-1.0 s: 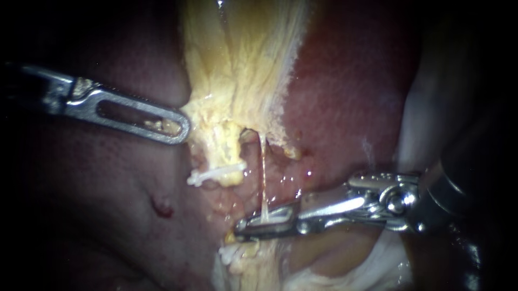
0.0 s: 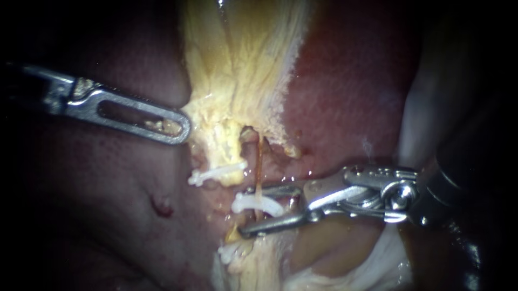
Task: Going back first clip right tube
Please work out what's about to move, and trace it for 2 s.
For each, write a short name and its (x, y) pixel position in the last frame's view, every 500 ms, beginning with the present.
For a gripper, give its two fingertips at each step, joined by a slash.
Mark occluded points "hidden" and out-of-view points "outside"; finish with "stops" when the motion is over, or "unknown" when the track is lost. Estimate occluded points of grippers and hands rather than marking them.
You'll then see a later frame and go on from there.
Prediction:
white surgical clip: (257, 204) (261, 205) (265, 205) (270, 202) (277, 202)
yellow gallbladder with tubes: (239, 79) (239, 79) (240, 79) (249, 74) (254, 74)
white surgical clip: (218, 173) (217, 173) (217, 173) (240, 176) (252, 176)
left gripper: (189, 129)/(187, 133) (189, 129)/(187, 133) (189, 129)/(186, 133) (217, 140)/(215, 144) (237, 141)/(235, 145)
right gripper: (245, 192)/(240, 233) (279, 169)/(277, 214) (312, 146)/(313, 196) (316, 144)/(318, 195) (317, 141)/(321, 193)

